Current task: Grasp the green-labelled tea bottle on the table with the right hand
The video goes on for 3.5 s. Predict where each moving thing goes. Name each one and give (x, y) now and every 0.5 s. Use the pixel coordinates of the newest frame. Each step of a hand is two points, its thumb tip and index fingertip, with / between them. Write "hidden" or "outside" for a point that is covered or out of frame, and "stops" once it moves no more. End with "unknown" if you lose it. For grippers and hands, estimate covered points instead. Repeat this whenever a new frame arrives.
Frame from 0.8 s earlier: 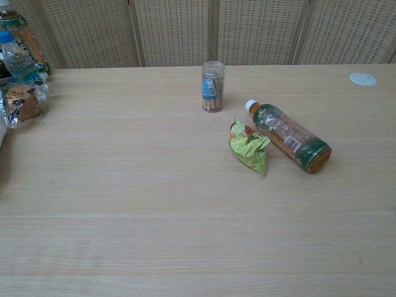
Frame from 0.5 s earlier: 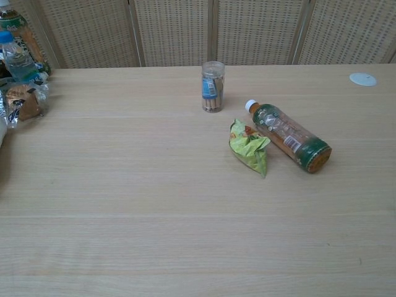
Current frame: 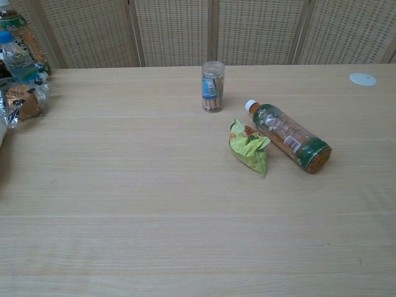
green-labelled tea bottle: (290, 136) (290, 136) (290, 136) (290, 136) (294, 127) (297, 121) (299, 116) (300, 113)
five-fingered robot hand: outside (347, 159)/(336, 83) (311, 159)/(305, 94) (286, 159)/(284, 103) (309, 152)/(307, 100) (305, 147)/(304, 97) (302, 131)/(303, 94) (301, 120)/(303, 92)

